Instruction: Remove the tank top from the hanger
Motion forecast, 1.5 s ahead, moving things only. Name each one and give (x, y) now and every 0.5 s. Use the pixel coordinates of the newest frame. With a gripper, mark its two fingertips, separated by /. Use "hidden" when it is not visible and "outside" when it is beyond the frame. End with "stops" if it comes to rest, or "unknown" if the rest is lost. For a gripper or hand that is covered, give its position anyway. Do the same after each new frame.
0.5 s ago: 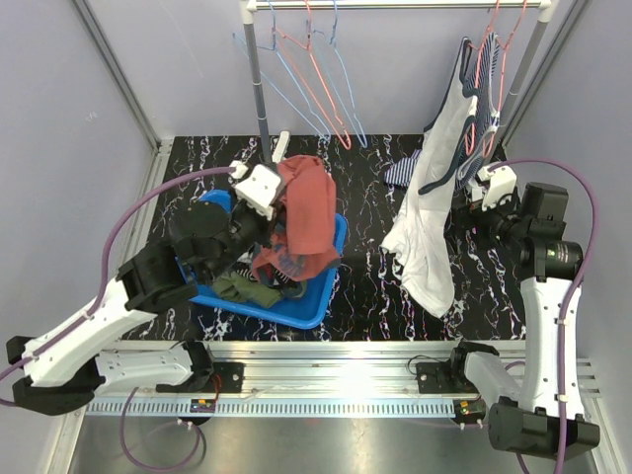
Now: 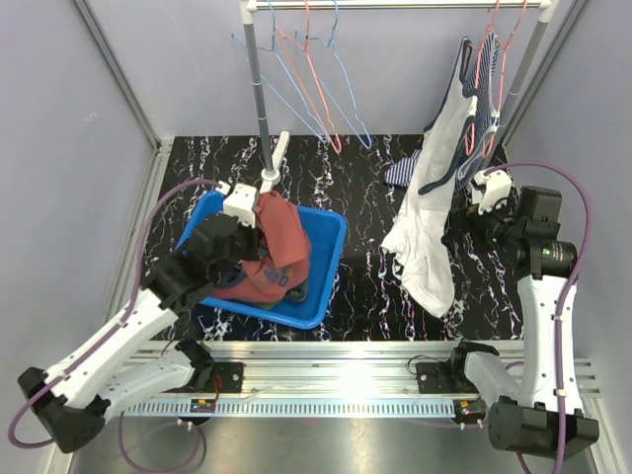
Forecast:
robot's left gripper: (259, 230)/(261, 230) (256, 255)/(286, 257) (220, 218)/(256, 223) (234, 252)/(269, 257)
robot's right gripper: (444, 239)/(477, 227) (444, 243)/(478, 233) (458, 231)/(496, 229) (466, 229)/(506, 230)

